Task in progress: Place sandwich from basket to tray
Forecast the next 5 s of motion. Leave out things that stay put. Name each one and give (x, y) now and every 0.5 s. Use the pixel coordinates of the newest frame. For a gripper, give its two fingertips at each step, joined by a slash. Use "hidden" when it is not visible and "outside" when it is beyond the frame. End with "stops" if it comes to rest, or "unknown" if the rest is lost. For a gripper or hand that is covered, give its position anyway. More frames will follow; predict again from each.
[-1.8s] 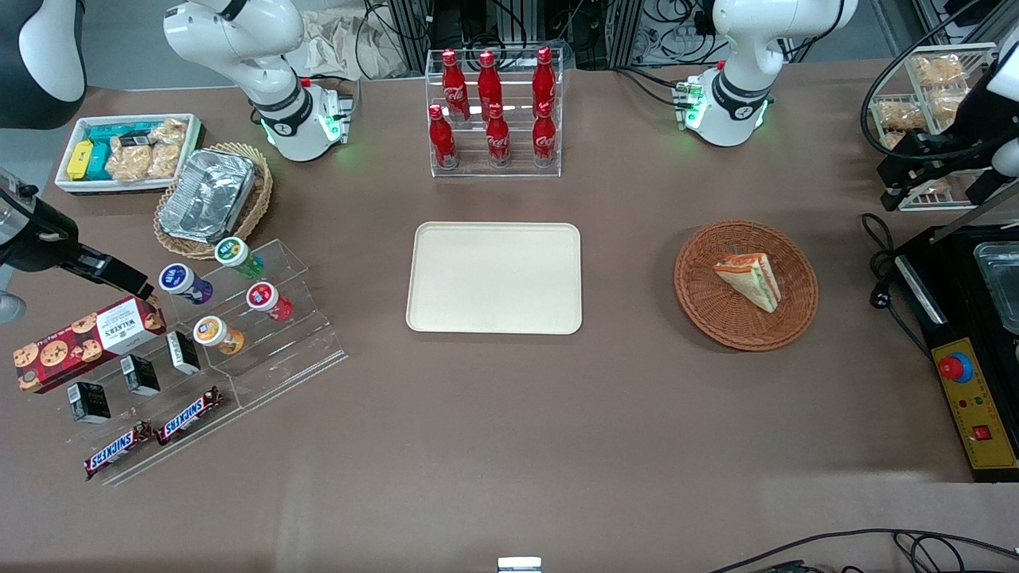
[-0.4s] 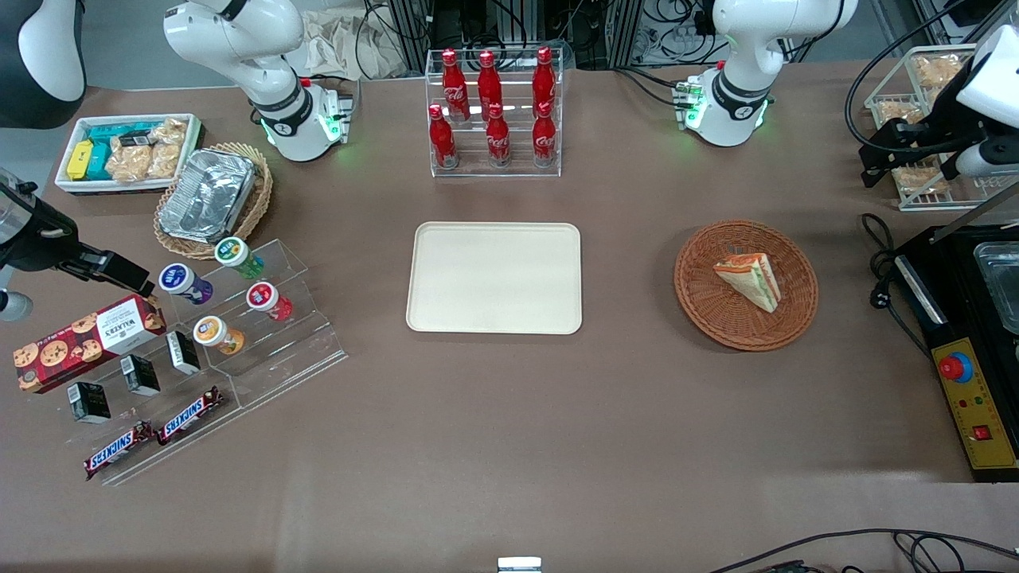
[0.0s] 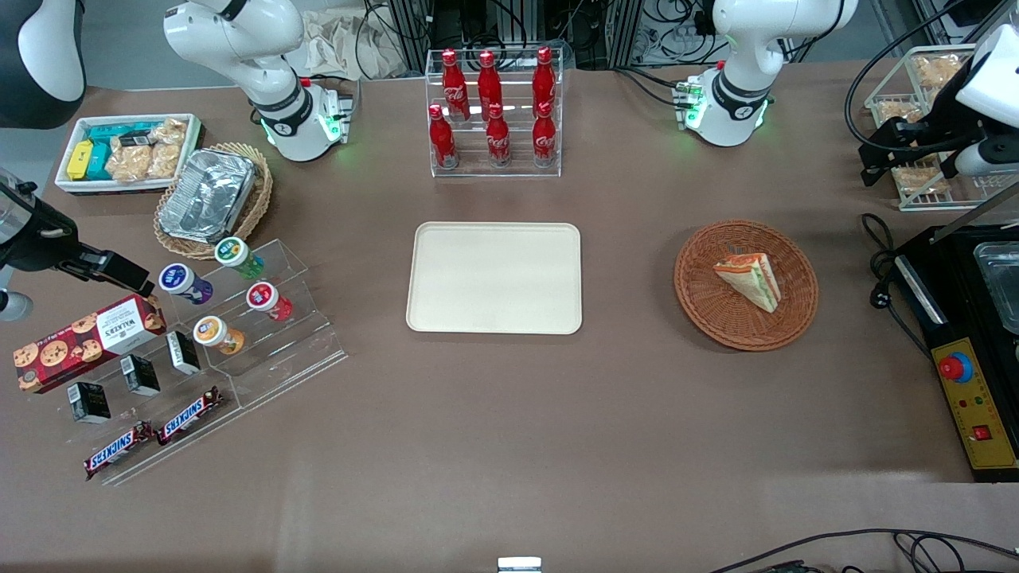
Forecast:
gripper: (866, 182)/(936, 175) (859, 182)/(929, 175) (837, 197)/(899, 185) (816, 222)/(871, 206) (792, 255)/(833, 231) (775, 266)/(806, 239) (769, 277)/(798, 250) (765, 283)/(793, 255) (757, 290)/(783, 262) (752, 282)/(777, 254) (747, 280)/(771, 253)

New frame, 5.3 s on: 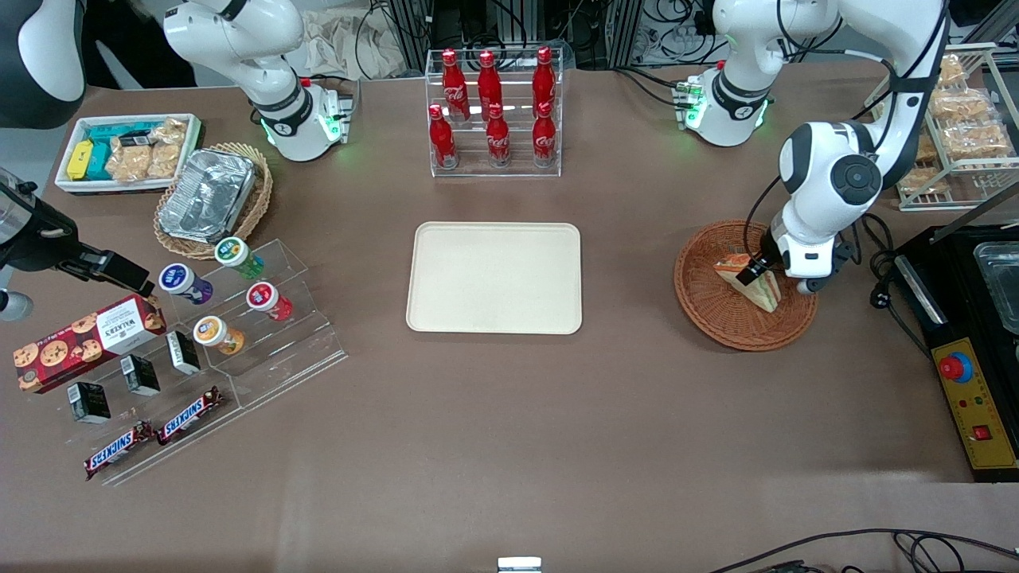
triangular sandwich: (752, 280) (753, 279) (770, 262) (755, 255) (739, 248) (707, 251) (643, 276) (588, 297) (569, 299) (562, 292) (562, 288)
gripper: (744, 280)/(768, 254) (747, 275)/(756, 265) (763, 256)/(769, 251) (786, 226)/(792, 220) (752, 217)/(760, 213) (698, 218)/(707, 216) (629, 249)/(637, 249) (581, 272)/(589, 272) (561, 282)/(569, 282) (552, 271)/(559, 271) (555, 269)/(564, 269)

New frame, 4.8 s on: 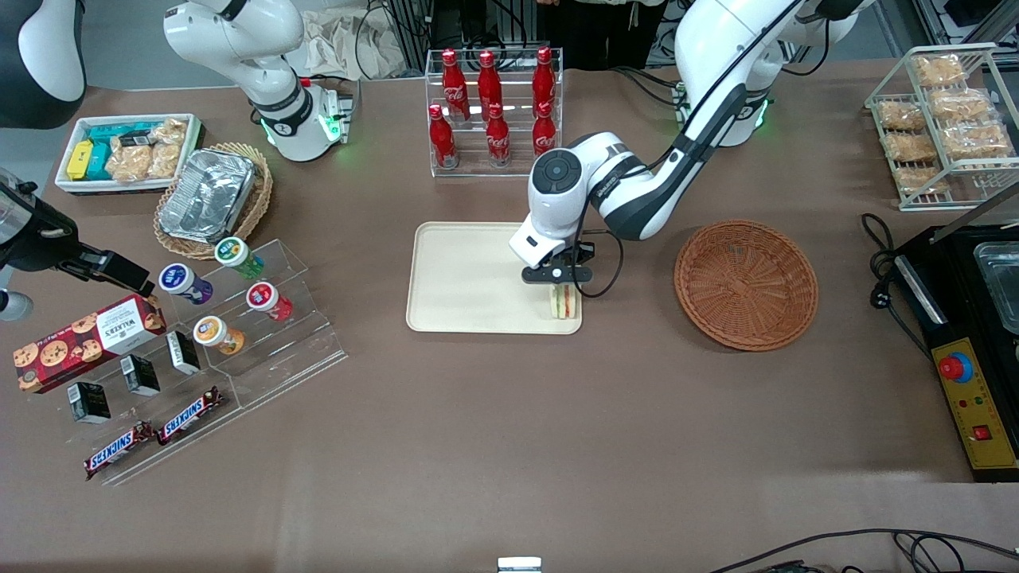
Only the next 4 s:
gripper: (555, 269)/(564, 269) (554, 270)/(564, 270) (544, 270)/(575, 270) (568, 274)/(614, 273) (658, 285)/(714, 280) (754, 284)/(818, 276) (832, 264)/(900, 258) (851, 261)/(914, 257) (860, 243)/(925, 239)

